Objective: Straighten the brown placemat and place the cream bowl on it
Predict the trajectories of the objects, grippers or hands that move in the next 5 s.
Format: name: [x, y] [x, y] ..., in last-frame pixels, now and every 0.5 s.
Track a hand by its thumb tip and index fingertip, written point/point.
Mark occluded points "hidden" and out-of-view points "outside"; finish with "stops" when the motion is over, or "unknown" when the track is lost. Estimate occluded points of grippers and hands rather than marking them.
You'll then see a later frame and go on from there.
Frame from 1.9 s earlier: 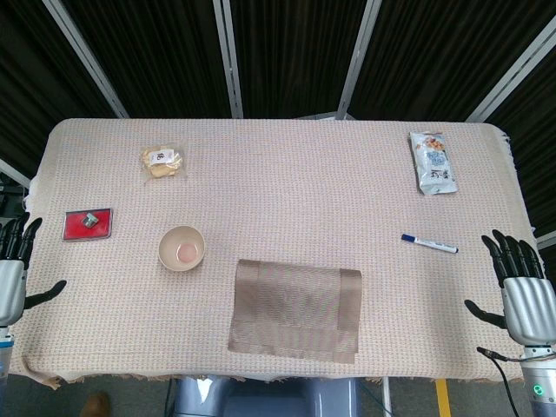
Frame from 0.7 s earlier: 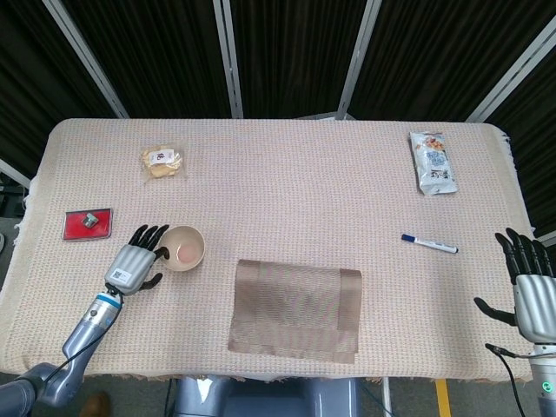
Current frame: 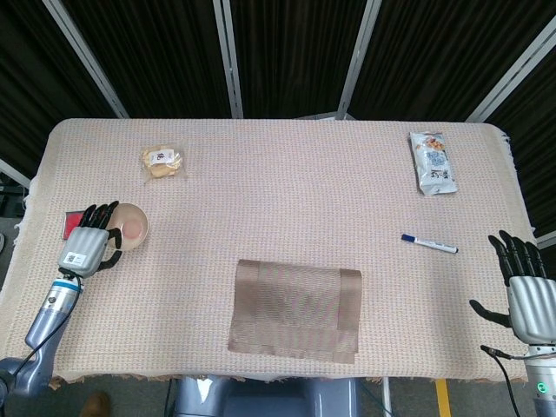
brown placemat: [295, 311] [295, 311] [295, 311] [295, 311] [295, 311] [295, 311] [296, 310] [297, 309] [297, 306] [293, 297] [273, 255]
left robot hand: [120, 252]/[118, 248] [125, 264]/[129, 215] [192, 311]/[209, 280] [219, 341]/[234, 321] [226, 343]/[241, 326] [230, 342]/[244, 326] [236, 337]/[246, 327] [241, 331]/[245, 328] [246, 308]/[249, 306] [258, 222]/[260, 219] [221, 179]/[222, 175]
right robot hand: [471, 301]/[489, 236] [470, 302]/[487, 238] [473, 302]/[492, 237] [479, 302]/[499, 238] [481, 302]/[502, 237] [483, 301]/[504, 236] [484, 300]/[505, 236] stops

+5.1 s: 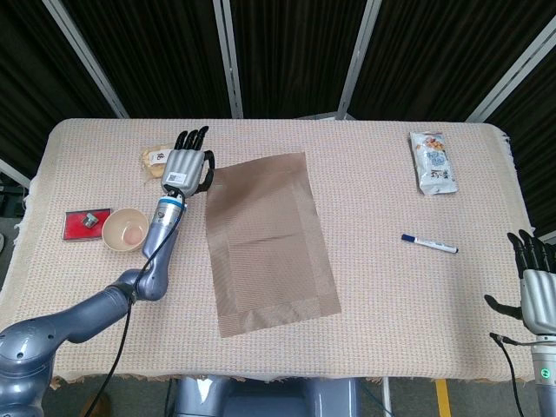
brown placemat: [268, 245] [267, 247] [267, 247] [267, 247] [267, 247] [267, 247] [267, 247] [267, 247] [267, 247] [286, 266] [313, 268]
left robot hand: [211, 172]/[212, 169] [181, 207]/[180, 144] [100, 265]/[84, 201] [84, 279]/[69, 213] [75, 282]/[56, 216] [69, 283]/[48, 217] stops
right robot hand: [486, 296]/[508, 234] [457, 301]/[464, 236] [395, 311]/[372, 262] [361, 317]/[330, 276] [345, 316]/[312, 276] [338, 317]/[304, 274] [335, 315]/[301, 272] [328, 308]/[295, 264] [320, 297]/[305, 279] [337, 301]/[330, 292] [366, 287]/[359, 280]

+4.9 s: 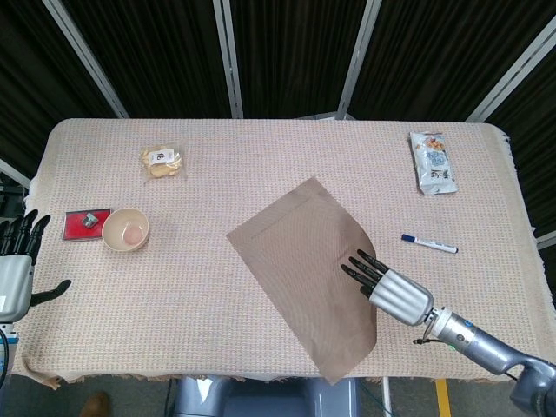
brown placemat: [313, 274] [316, 247] [321, 242] [321, 242] [321, 242] [321, 242] [321, 242] [322, 242] [326, 240] stops
left robot hand: [70, 281]/[50, 215] [66, 280]/[45, 215] [81, 278]/[66, 214] [163, 280]/[174, 228] [206, 275]/[218, 238] [229, 274]/[243, 243] [236, 273]/[250, 245] [237, 269]/[248, 246] [239, 264]/[248, 249] [241, 262]/[248, 252] [241, 261]/[245, 256]
right robot hand: [368, 297]/[361, 289] [356, 248]/[352, 242] [387, 229]/[355, 197] [442, 278]/[451, 217] [445, 292]/[459, 230] [448, 296]/[465, 234] [451, 295]/[468, 232] [453, 294]/[471, 232] stops

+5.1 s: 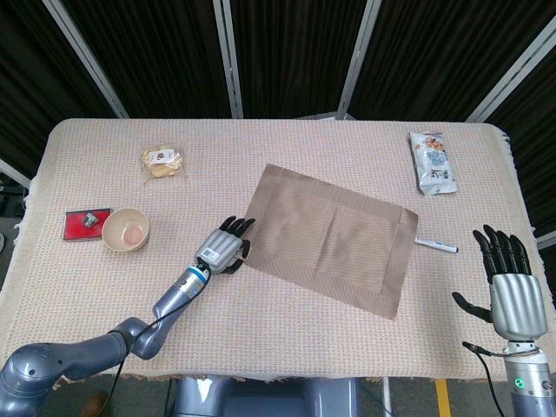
brown placemat: [327, 240] [326, 241] [319, 247] [301, 262] [288, 275] [274, 285] [270, 288] stops
left robot hand: [242, 261]/[244, 256] [242, 262]/[244, 259] [237, 277]/[240, 273] [223, 308]/[227, 305] [212, 327]/[215, 324] [195, 334]/[199, 331] [191, 341]/[195, 336] [179, 350]/[190, 336] [163, 304]/[189, 253] [127, 271]/[139, 235] [116, 256]/[120, 236]
right robot hand: [453, 294]/[474, 231] [453, 294]/[474, 231] [453, 295]/[473, 233] [448, 297]/[467, 235] stops

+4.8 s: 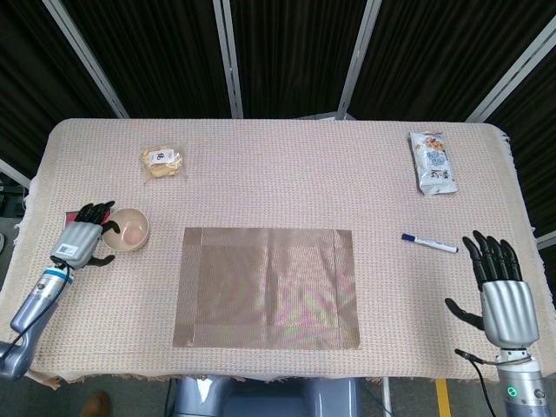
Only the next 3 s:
cream bowl: [126, 230] [126, 228] [146, 226] [207, 250] [253, 275] [264, 283] [266, 284]
left robot hand: [114, 257]/[119, 232] [120, 253]/[121, 243] [141, 251]/[140, 246] [197, 273]/[197, 269] [238, 296]/[240, 292] [241, 301]/[261, 272] [175, 279]/[188, 223]
right robot hand: [447, 300]/[463, 238] [448, 298]/[467, 237] [449, 298]/[468, 236] [452, 297]/[473, 235] [458, 296]/[482, 233] stops

